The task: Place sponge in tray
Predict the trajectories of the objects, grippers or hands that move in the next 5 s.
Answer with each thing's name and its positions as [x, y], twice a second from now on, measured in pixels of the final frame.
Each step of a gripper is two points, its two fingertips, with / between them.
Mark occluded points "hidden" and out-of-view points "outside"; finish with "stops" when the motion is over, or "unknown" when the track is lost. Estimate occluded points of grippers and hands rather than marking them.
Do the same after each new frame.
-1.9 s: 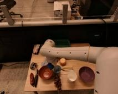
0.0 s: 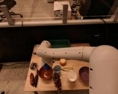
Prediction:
blue sponge: [46, 67] [45, 67] [45, 61] [48, 55] [50, 51] [52, 50] [52, 49] [53, 50] [54, 52] [54, 53] [54, 54]
robot's right gripper: [49, 65]/[47, 65] [47, 65]/[46, 64] [48, 60]/[46, 59] [50, 54]/[49, 54] [52, 51]/[51, 50] [54, 49]/[53, 49] [56, 49]/[53, 47] [59, 50]/[51, 45] [60, 51]/[51, 45] stops

